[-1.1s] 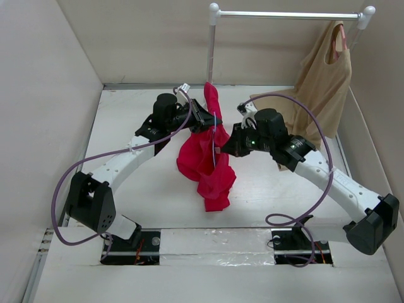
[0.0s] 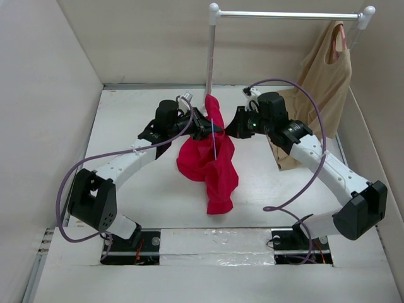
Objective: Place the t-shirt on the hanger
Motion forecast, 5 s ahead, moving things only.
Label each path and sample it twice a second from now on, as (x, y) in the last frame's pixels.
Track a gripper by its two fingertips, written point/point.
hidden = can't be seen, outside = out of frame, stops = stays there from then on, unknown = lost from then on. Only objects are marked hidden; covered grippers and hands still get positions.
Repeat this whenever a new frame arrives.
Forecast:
red t-shirt: (210, 159) (210, 161) (209, 163) (209, 164) (210, 165) (210, 165) (212, 165) (227, 154) (241, 144) (256, 146) (281, 126)
light blue hanger: (213, 137) (214, 140) (215, 141) (215, 143) (215, 142) (215, 141) (219, 137) (241, 114) (264, 91) (287, 91) (326, 57)
robot's left gripper: (221, 131)/(223, 129) (220, 143)/(221, 141) (222, 140)/(222, 138) (223, 138)/(223, 136) (223, 138)/(223, 136) (223, 137)/(224, 135) (218, 135)/(222, 126) (201, 108)/(212, 98) (197, 97)/(209, 89) (189, 82)/(197, 79) (183, 100)/(193, 99)
robot's right gripper: (224, 131)/(224, 131) (221, 145)/(227, 144) (226, 169)/(226, 169) (216, 182)/(225, 177) (217, 177)/(230, 172) (220, 174)/(221, 173) (222, 168)/(222, 168) (235, 162)/(235, 162) (253, 136)/(253, 136) (286, 112)/(286, 112) (318, 78)/(318, 78)

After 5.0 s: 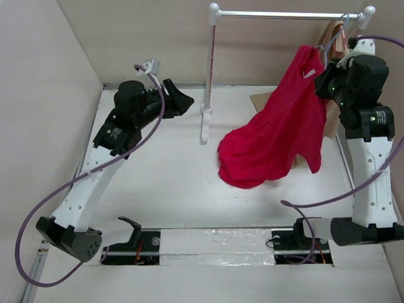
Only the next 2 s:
red t-shirt: (281, 126) (290, 115) (290, 117) (292, 114) (295, 110)
light blue hanger: (326, 57) (328, 45) (329, 51) (327, 52) (326, 54)
robot's left gripper: (183, 100)/(193, 99) (181, 109)/(192, 109) (181, 114)/(192, 113) (173, 109)/(190, 107) (150, 104)/(169, 100)
robot's right gripper: (318, 78)/(318, 78) (319, 61)/(319, 61) (318, 71)/(318, 71) (321, 49)/(344, 58) (282, 115)/(297, 110)

